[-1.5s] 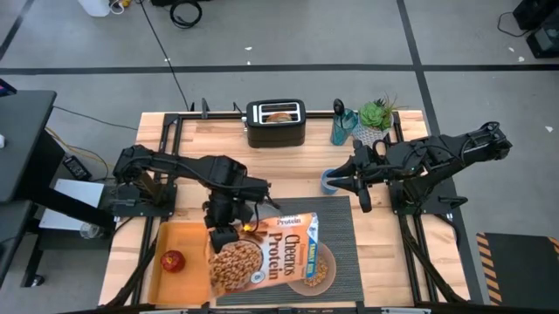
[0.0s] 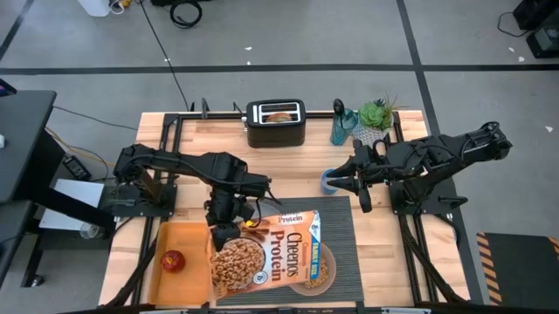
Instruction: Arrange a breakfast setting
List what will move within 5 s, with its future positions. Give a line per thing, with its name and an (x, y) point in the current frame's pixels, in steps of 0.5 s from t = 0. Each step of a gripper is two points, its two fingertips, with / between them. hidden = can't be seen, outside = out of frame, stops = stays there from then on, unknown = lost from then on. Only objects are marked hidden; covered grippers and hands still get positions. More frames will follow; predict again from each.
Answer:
robot's right gripper: (327, 183)/(327, 177) (312, 206)/(310, 199) (294, 230)/(293, 223) (296, 221)/(296, 214) (295, 216)/(295, 212) (296, 223)/(296, 223) (299, 205)/(299, 205) (296, 204)/(296, 203) stops

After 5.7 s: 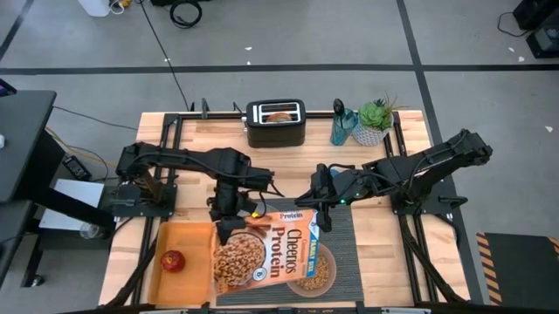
orange Cheerios cereal box: (266, 251) (266, 251) (265, 250) (264, 250) (258, 249) (257, 232) (267, 191) (265, 157) (254, 126) (253, 110) (254, 100)
robot's left gripper: (219, 240)/(222, 245) (219, 240)/(222, 245) (218, 241)/(221, 247) (218, 241)/(221, 246) (217, 229)/(216, 236) (211, 219)/(206, 227) (219, 204)/(215, 212) (230, 174)/(229, 183) (236, 157)/(235, 166) (246, 150)/(245, 158) (255, 144)/(254, 152)
robot's right gripper: (295, 203)/(295, 202) (295, 203)/(295, 202) (295, 203)/(295, 202) (295, 203)/(295, 202) (295, 202)/(295, 201) (298, 184)/(298, 184) (308, 148)/(308, 148) (313, 100)/(313, 100) (328, 106)/(328, 93) (304, 122)/(305, 100) (290, 121)/(291, 100)

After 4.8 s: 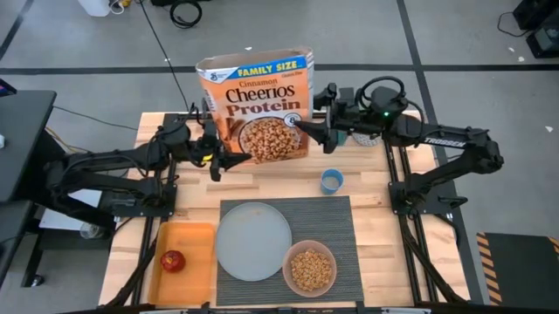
orange Cheerios cereal box: (259, 106) (248, 92) (247, 90) (246, 88) (247, 85) (250, 85) (251, 85) (255, 83) (259, 82) (245, 84) (231, 86)
robot's left gripper: (252, 148)/(251, 156) (255, 139)/(253, 148) (254, 136)/(253, 144) (254, 136)/(253, 144) (251, 129)/(249, 142) (232, 112)/(228, 127) (241, 96)/(242, 111) (248, 96)/(248, 106) (248, 101)/(248, 101) (248, 102)/(248, 102) (231, 104)/(231, 105)
robot's right gripper: (294, 121)/(296, 100) (289, 127)/(288, 107) (287, 132)/(286, 114) (286, 128)/(286, 116) (287, 127)/(287, 115) (290, 127)/(289, 115) (290, 127)/(289, 115) (290, 127)/(289, 115) (290, 127)/(289, 115) (303, 117)/(301, 101) (331, 97)/(334, 80)

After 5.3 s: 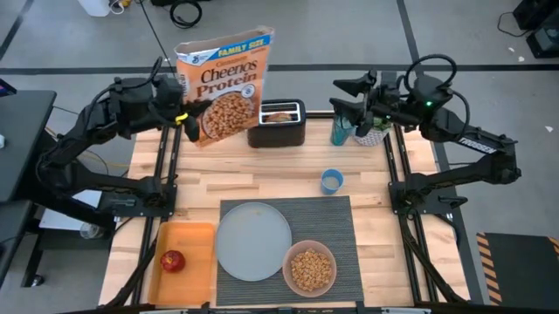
orange Cheerios cereal box: (223, 87) (217, 87) (211, 86) (202, 94) (190, 107) (176, 108) (174, 110) (173, 111) (172, 112) stops
robot's left gripper: (212, 101)/(212, 101) (202, 101)/(203, 101) (199, 100)/(199, 100) (204, 107)/(204, 108) (188, 121)/(188, 121) (177, 127)/(178, 127) (173, 129)/(173, 129) (171, 130)/(179, 130) (170, 131)/(183, 130) (163, 125)/(178, 124) (150, 104)/(166, 105)
robot's right gripper: (330, 98)/(333, 82) (323, 103)/(327, 87) (323, 103)/(326, 88) (323, 105)/(326, 89) (319, 111)/(322, 96) (300, 121)/(302, 105) (300, 122)/(302, 107) (300, 122)/(302, 107) (300, 123)/(302, 108) (300, 121)/(302, 106) (300, 118)/(303, 103)

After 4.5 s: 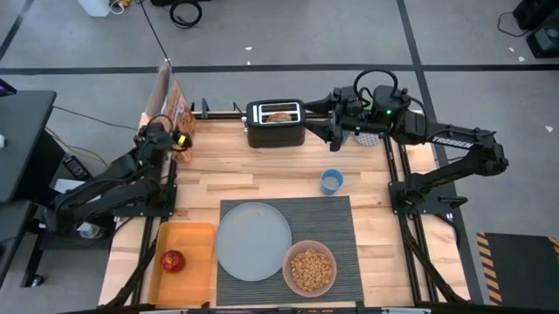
robot's left gripper: (163, 125)/(178, 124) (150, 104)/(166, 105) (135, 84)/(150, 87) (158, 80)/(167, 87) (154, 83)/(159, 93) (160, 89)/(165, 98) stops
robot's right gripper: (300, 121)/(302, 106) (300, 118)/(303, 103) (301, 115)/(303, 101) (285, 121)/(290, 109) (281, 118)/(285, 105) (278, 120)/(281, 111) (281, 114)/(283, 105) (279, 117)/(281, 108) (278, 120)/(280, 112) (278, 119)/(279, 115) (276, 110)/(276, 106)

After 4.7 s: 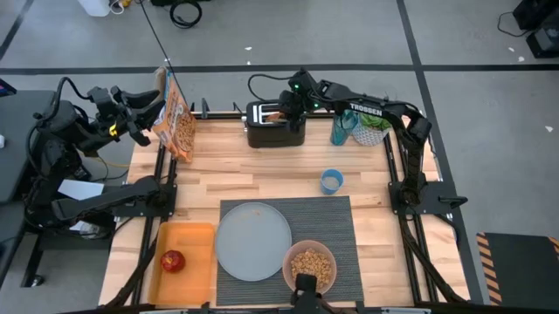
bagel half: (279, 120) (270, 130) (260, 140) (264, 182) (269, 222) (273, 238) (272, 241) stops
robot's left gripper: (161, 91)/(167, 100) (161, 91)/(167, 100) (161, 91)/(167, 100) (161, 91)/(167, 100) (161, 91)/(167, 100) (162, 91)/(167, 99) (162, 92)/(167, 100) (169, 106)/(171, 118) (168, 172)/(166, 180) (184, 159)/(186, 168) (220, 147)/(219, 153)
robot's right gripper: (279, 118)/(279, 115) (273, 101)/(274, 98) (263, 108)/(263, 105) (265, 174)/(264, 172) (268, 213)/(268, 211) (273, 227)/(273, 225) (271, 233)/(270, 230) (273, 231)/(273, 227) (269, 192)/(270, 187) (277, 154)/(279, 148) (281, 158)/(284, 151)

